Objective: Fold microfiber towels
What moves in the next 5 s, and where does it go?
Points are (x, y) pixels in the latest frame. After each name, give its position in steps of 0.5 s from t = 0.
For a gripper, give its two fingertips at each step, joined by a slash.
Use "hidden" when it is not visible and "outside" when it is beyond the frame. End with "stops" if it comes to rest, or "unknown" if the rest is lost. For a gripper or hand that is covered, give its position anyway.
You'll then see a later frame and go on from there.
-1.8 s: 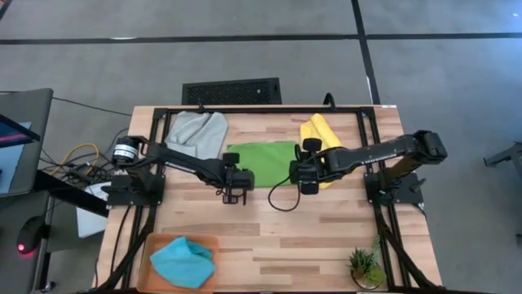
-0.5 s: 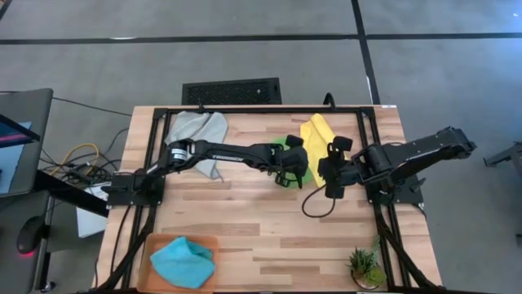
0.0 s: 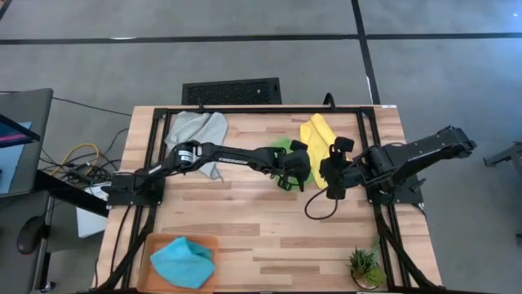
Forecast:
robot's left gripper: (302, 165)/(302, 165) (307, 170)/(307, 171) (308, 166)/(305, 172) (276, 170)/(275, 177) (261, 169)/(260, 175) (255, 163)/(256, 170) (234, 162)/(238, 168) (262, 168)/(267, 170) (271, 173)/(275, 174) (271, 169)/(276, 170) (274, 164)/(279, 164)

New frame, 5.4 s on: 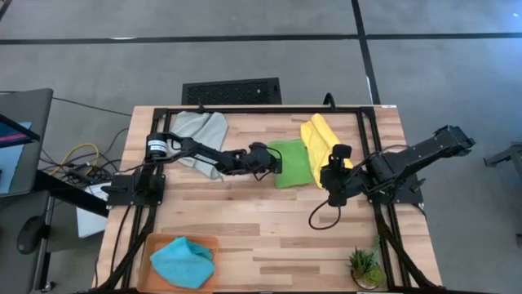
green towel: (290, 163) (290, 163) (290, 168) (263, 177) (245, 186) (223, 221) (200, 247) (183, 265) (177, 269) (181, 269) (177, 266)
robot's left gripper: (274, 160)/(278, 161) (277, 160)/(277, 160) (278, 166)/(278, 166) (265, 171)/(265, 171) (245, 182)/(245, 182) (218, 221)/(218, 221) (186, 257)/(186, 257) (176, 275)/(176, 275) (170, 272)/(170, 272) (178, 267)/(178, 267) (166, 261)/(166, 261)
robot's right gripper: (321, 177)/(322, 167) (321, 177)/(322, 167) (321, 177)/(322, 167) (317, 178)/(318, 168) (308, 180)/(310, 170) (302, 181)/(304, 171) (300, 182)/(302, 171) (294, 199)/(293, 188) stops

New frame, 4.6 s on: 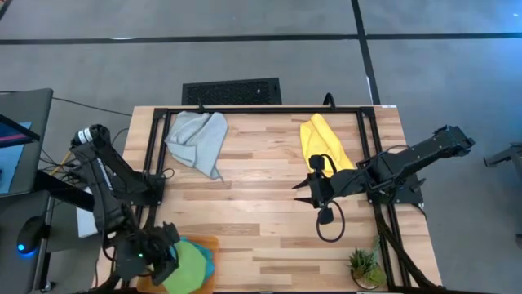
green towel: (183, 268) (175, 265) stops
robot's left gripper: (177, 268)/(177, 268) (164, 258)/(164, 258) (168, 249)/(168, 250) (163, 249)/(166, 254) (163, 247)/(166, 253) (182, 260)/(184, 266) (176, 250)/(178, 256) (178, 249)/(180, 255) (188, 198)/(192, 204) (186, 183)/(190, 188) (185, 182)/(188, 187)
robot's right gripper: (295, 200)/(293, 188) (295, 200)/(293, 188) (295, 200)/(293, 188) (295, 200)/(293, 188) (294, 200)/(292, 188) (294, 199)/(292, 188) (294, 199)/(292, 188) (294, 199)/(292, 188) (295, 195)/(294, 184) (259, 183)/(257, 173) (227, 185)/(225, 176)

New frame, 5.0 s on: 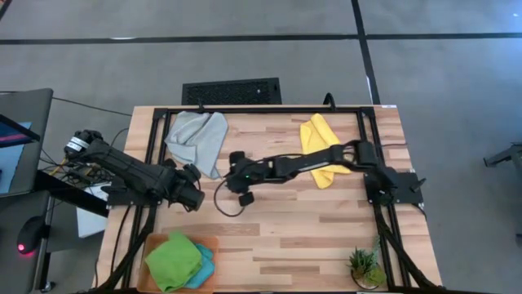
gray towel: (197, 141) (197, 141) (197, 141) (197, 141) (197, 141) (197, 141) (201, 141) (208, 140) (222, 142) (233, 145) (233, 145)
robot's left gripper: (185, 182)/(188, 187) (185, 182)/(188, 187) (185, 182)/(189, 187) (190, 180)/(194, 184) (192, 178)/(197, 183) (194, 179)/(198, 183) (194, 179)/(198, 183) (203, 175)/(207, 180) (217, 176)/(219, 182) (225, 172)/(227, 178) (225, 163)/(227, 168)
robot's right gripper: (227, 185)/(225, 176) (221, 180)/(220, 172) (220, 182)/(218, 173) (221, 178)/(219, 170) (219, 181)/(218, 173) (221, 177)/(221, 172) (229, 173)/(229, 173) (245, 161)/(245, 161) (272, 153)/(272, 153) (278, 150)/(278, 150) (277, 153)/(277, 152)

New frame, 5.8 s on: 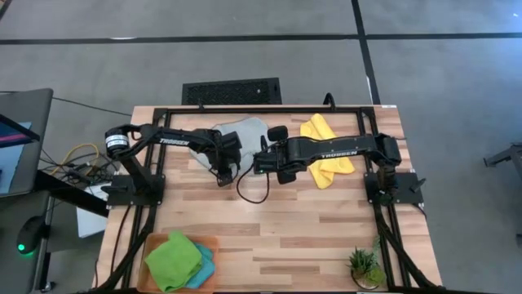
gray towel: (233, 145) (236, 146) (238, 147) (240, 155) (241, 164) (238, 172) (230, 166) (226, 164) (231, 170) (233, 174) (233, 176)
robot's left gripper: (228, 174)/(229, 179) (233, 170)/(233, 174) (231, 165)/(231, 166) (214, 166)/(214, 166) (211, 196)/(211, 196) (214, 209)/(214, 209) (205, 196)/(205, 196) (200, 191)/(200, 191) (211, 212)/(211, 212) (213, 211)/(213, 211) (208, 219)/(211, 224)
robot's right gripper: (278, 151)/(278, 150) (278, 148)/(278, 148) (289, 138)/(289, 138) (303, 133)/(303, 133) (307, 153)/(307, 152) (297, 164)/(297, 163) (280, 146)/(280, 146) (276, 133)/(277, 132) (292, 147)/(291, 147) (291, 157)/(291, 155) (293, 163)/(291, 155)

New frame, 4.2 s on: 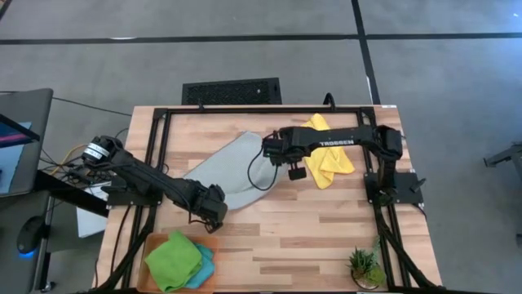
robot's left gripper: (211, 211)/(211, 211) (213, 213)/(214, 215) (211, 211)/(213, 216) (211, 203)/(214, 208) (191, 196)/(194, 202) (203, 200)/(206, 202) (208, 202)/(211, 203) (212, 204)/(215, 205) (218, 205)/(221, 206) (216, 201)/(220, 202) (218, 201)/(218, 201)

